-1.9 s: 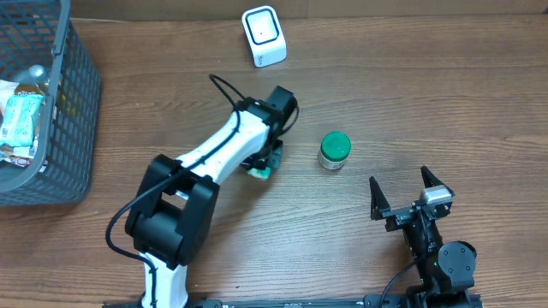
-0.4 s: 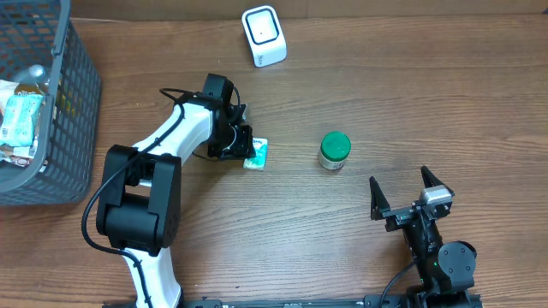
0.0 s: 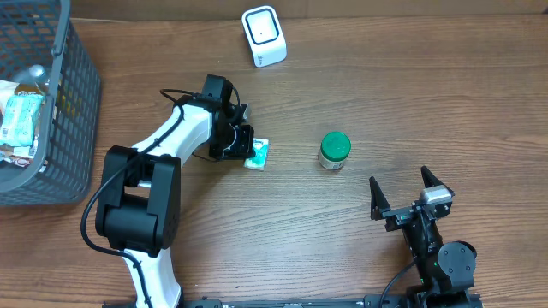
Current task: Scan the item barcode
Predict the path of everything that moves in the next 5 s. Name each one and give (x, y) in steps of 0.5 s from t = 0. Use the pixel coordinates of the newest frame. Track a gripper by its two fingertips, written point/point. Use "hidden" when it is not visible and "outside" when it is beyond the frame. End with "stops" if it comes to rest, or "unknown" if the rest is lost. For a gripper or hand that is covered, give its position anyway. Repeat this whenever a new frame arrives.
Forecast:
small teal tissue pack: (256, 154) hidden hidden (276, 157) hidden (279, 163) (278, 162) (281, 161) (294, 164) stops
robot's left gripper: (251, 155)/(251, 155) (267, 154)/(268, 154) (274, 152)/(274, 152) (273, 159)/(273, 159) (267, 154)/(283, 163) (259, 145)/(287, 154) (264, 158)/(285, 168) (274, 162)/(289, 168) (289, 168)/(306, 172) (286, 168)/(309, 173) (276, 170)/(313, 178)

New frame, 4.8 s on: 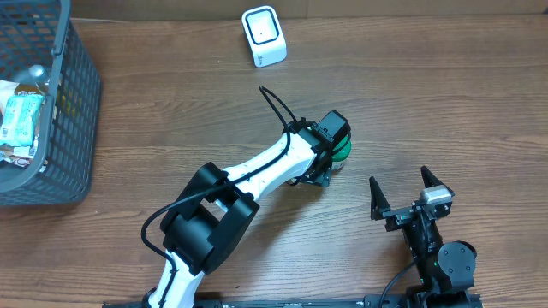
yellow bottle with silver cap: (50, 89) (50, 89) (50, 89) (50, 89) hidden (50, 89) (50, 89) (50, 89) (50, 89) (47, 87) (39, 82)
robot's left gripper: (279, 168)/(314, 175) (281, 160)/(319, 168) (273, 150)/(312, 157) (226, 93)/(271, 95) (19, 16)/(83, 4) outside/(12, 19) (5, 65)/(44, 45) (18, 82)/(54, 65) (31, 91)/(58, 78) (39, 96)/(57, 87) (31, 89)/(44, 83)

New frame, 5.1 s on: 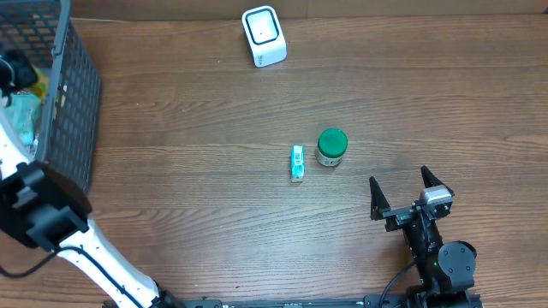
yellow bottle with silver cap: (38, 81) (72, 62) (127, 58) (259, 125) hidden hidden hidden (277, 121) stops
robot's left gripper: (19, 80)/(33, 74) outside (113, 63)/(130, 59) (243, 110)/(257, 110) (265, 113)/(278, 112) (268, 119)/(280, 119) (254, 121)/(294, 123) (196, 33)/(250, 40) outside outside outside/(28, 112)

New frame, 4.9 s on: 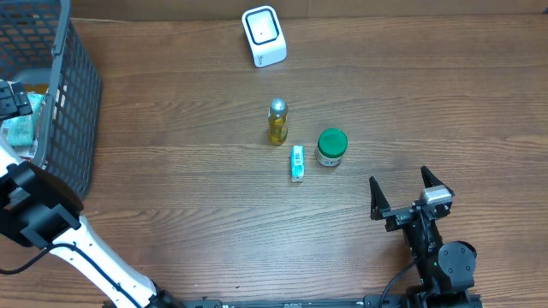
light teal wipes packet: (21, 120) (21, 120) (23, 120) (26, 120) (27, 119) (26, 117) (25, 113) (14, 77) (24, 33) (111, 63) (206, 118)
brown and cream snack bag: (19, 123) (19, 123) (20, 123) (21, 123) (21, 123) (22, 120) (22, 118) (15, 82) (38, 50) (123, 81) (209, 126)
robot's left gripper: outside/(25, 110) (2, 125)/(47, 122) outside/(45, 118) (24, 127)/(48, 126) (12, 125)/(54, 120) (20, 126)/(61, 121) (31, 124)/(36, 123) (15, 74)/(21, 72) outside (147, 67)/(155, 66) (214, 125)/(220, 124)

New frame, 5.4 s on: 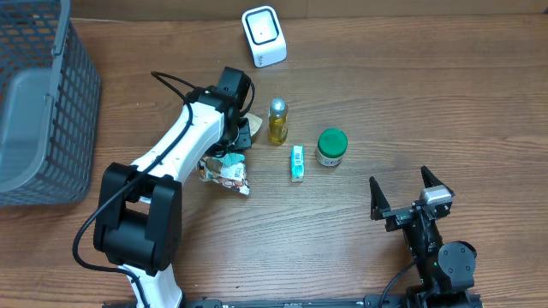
light teal wipes packet: (230, 145) (232, 148) (233, 149) (233, 150) (227, 149) (219, 148) (221, 152) stops
robot's left gripper: (227, 147)/(233, 146) (214, 152)/(244, 148) (212, 142)/(243, 138) (215, 146)/(242, 143) (222, 151)/(230, 150) (210, 149)/(220, 148) (199, 141)/(225, 139) (211, 147)/(224, 145) (221, 144)/(228, 143) (219, 146)/(225, 145) (217, 146)/(223, 145)

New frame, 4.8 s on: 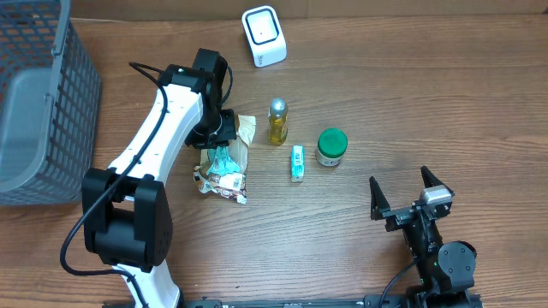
light teal wipes packet: (221, 152) (220, 153) (218, 157) (214, 160) stops
robot's left gripper: (217, 146)/(223, 145) (217, 149)/(224, 148) (214, 156)/(223, 154) (207, 154)/(223, 153) (205, 159)/(213, 158) (203, 170)/(211, 170) (204, 169)/(212, 168) (196, 173)/(216, 172) (188, 105)/(218, 100) (153, 101)/(197, 91) (153, 101)/(197, 91)

